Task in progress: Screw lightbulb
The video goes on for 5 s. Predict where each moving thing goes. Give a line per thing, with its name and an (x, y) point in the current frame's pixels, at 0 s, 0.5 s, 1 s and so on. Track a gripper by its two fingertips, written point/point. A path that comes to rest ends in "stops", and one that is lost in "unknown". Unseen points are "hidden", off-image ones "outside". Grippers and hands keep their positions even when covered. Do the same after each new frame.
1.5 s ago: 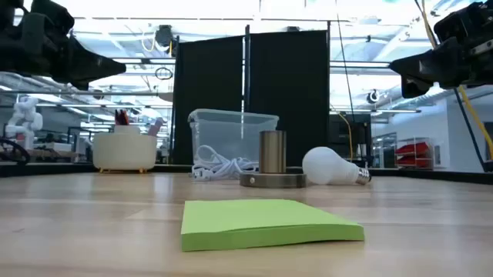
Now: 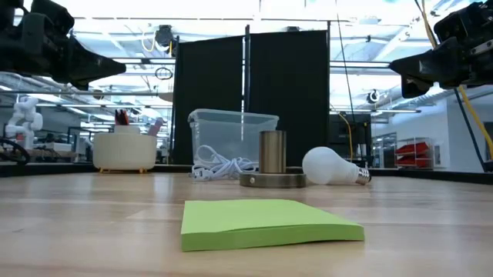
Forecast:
white lightbulb: (333, 167) (333, 167) (333, 167) (333, 167) (333, 167) (333, 167) (333, 167) (333, 167) (346, 168) (350, 168) (361, 167)
robot's left gripper: (125, 66)/(125, 66) (127, 69)/(127, 69) outside outside (232, 16)/(235, 10) (294, 65)/(300, 60) (321, 117)/(328, 116) (319, 131)/(328, 129) (325, 151)/(334, 152) (336, 150)/(346, 152) (344, 151)/(356, 153)
robot's right gripper: (392, 66)/(392, 66) (392, 66)/(392, 66) (392, 66)/(392, 66) (392, 66)/(392, 66) (392, 66)/(392, 66) (385, 60)/(385, 60) (386, 42)/(386, 42) (388, 32)/(388, 33) (390, 27)/(390, 27) (389, 30)/(389, 31) (388, 31)/(388, 31)

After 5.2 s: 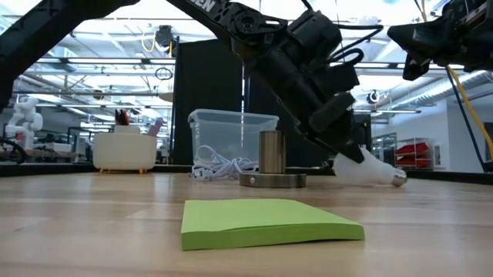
white lightbulb: (366, 167) (360, 165) (351, 163) (341, 156) (338, 149) (340, 159) (345, 166) (351, 167) stops
robot's left gripper: (349, 155)/(363, 158) (350, 160)/(365, 163) (336, 144)/(349, 147) (336, 126)/(348, 129) (337, 123)/(348, 125) (337, 123)/(348, 125) (332, 127)/(344, 128) (330, 126)/(346, 131) (310, 59)/(327, 57) outside outside
robot's right gripper: (388, 31)/(388, 31) (388, 32)/(388, 32) (387, 33)/(387, 34) (384, 43)/(384, 43) (380, 81)/(376, 85) (385, 107)/(373, 121) (378, 101)/(366, 113) (383, 111)/(364, 120) (371, 121)/(351, 122) (366, 145)/(341, 136) (348, 179)/(327, 161)

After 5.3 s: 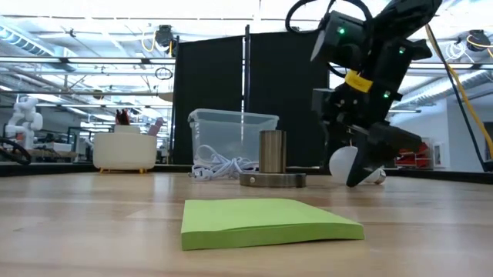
white lightbulb: (354, 167) (342, 137) (329, 106) (308, 91) (284, 79) (268, 75) (280, 75) (273, 91) (269, 105) stops
robot's left gripper: outside outside outside outside outside outside outside outside outside (176, 28)/(200, 29) (186, 25)/(186, 25)
robot's right gripper: (347, 187)/(326, 169) (348, 185)/(331, 172) (319, 121)/(311, 114) (286, 17)/(281, 34) (252, 35)/(249, 54) (251, 50)/(249, 67) (264, 49)/(261, 68) (256, 65)/(254, 82) (252, 83)/(251, 98) (252, 90)/(251, 103) (252, 90)/(251, 104)

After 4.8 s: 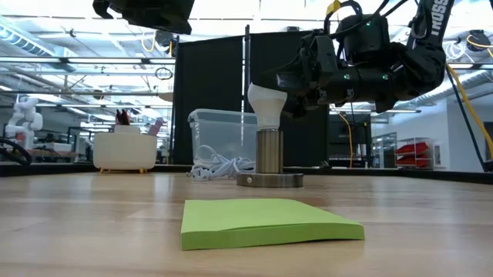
robot's left gripper: (185, 28)/(189, 28) (184, 16)/(184, 16) outside outside (315, 23)/(315, 23) (262, 32)/(262, 32) (261, 64)/(261, 64) (260, 60)/(260, 60) (260, 60)/(260, 60) (259, 54)/(259, 54) (259, 50)/(259, 50)
robot's right gripper: (252, 89)/(250, 103) (259, 100)/(257, 112) (260, 99)/(258, 111) (261, 99)/(258, 110) (262, 100)/(258, 111) (262, 99)/(258, 109) (265, 124)/(263, 131) (265, 125)/(262, 132) (268, 131)/(264, 136) (286, 155)/(283, 157) (331, 127)/(331, 125)

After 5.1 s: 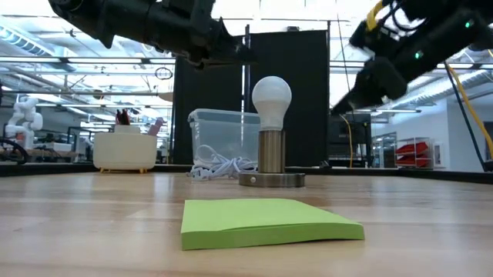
robot's left gripper: (257, 55)/(257, 55) (250, 21)/(250, 21) (246, 49)/(246, 49) (235, 69)/(235, 69) (235, 62)/(235, 62) (242, 62)/(242, 62) (250, 68)/(250, 68) (252, 69)/(252, 69) (253, 80)/(253, 80) (259, 85)/(259, 85) (259, 91)/(259, 91)
robot's right gripper: (329, 110)/(330, 109) (327, 38)/(327, 38) (323, 45)/(323, 45) (326, 90)/(326, 90) (337, 77)/(337, 77) (309, 76)/(309, 76) (293, 93)/(293, 93) (282, 95)/(282, 95) stops

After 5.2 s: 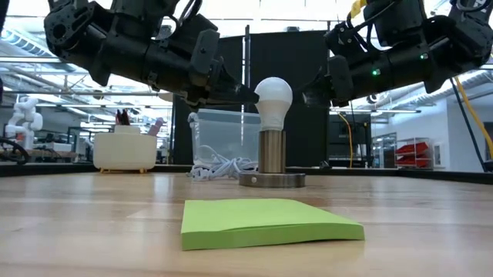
white lightbulb: (273, 106) (269, 106) (267, 105) (267, 105) (267, 105) (268, 105) (267, 105) (263, 105) stops
brushed metal lamp base: (272, 163) (270, 163) (266, 163) (266, 163) (266, 163) (266, 163) (265, 163) (261, 163) stops
robot's left gripper: (258, 95)/(258, 95) (254, 105)/(254, 105) (246, 120)/(246, 120) (240, 86)/(240, 86) (249, 66)/(249, 66) (251, 86)/(251, 86) (249, 92)/(249, 92) (245, 99)/(245, 99) (238, 81)/(238, 81) (243, 65)/(243, 65) (246, 79)/(246, 79)
robot's right gripper: (283, 99)/(283, 99) (284, 99)/(284, 99) (288, 107)/(288, 107) (288, 103)/(288, 103) (278, 91)/(278, 91) (278, 95)/(278, 95) (280, 92)/(280, 92) (285, 94)/(285, 94) (290, 105)/(290, 105) (286, 108)/(286, 108) (280, 95)/(280, 95)

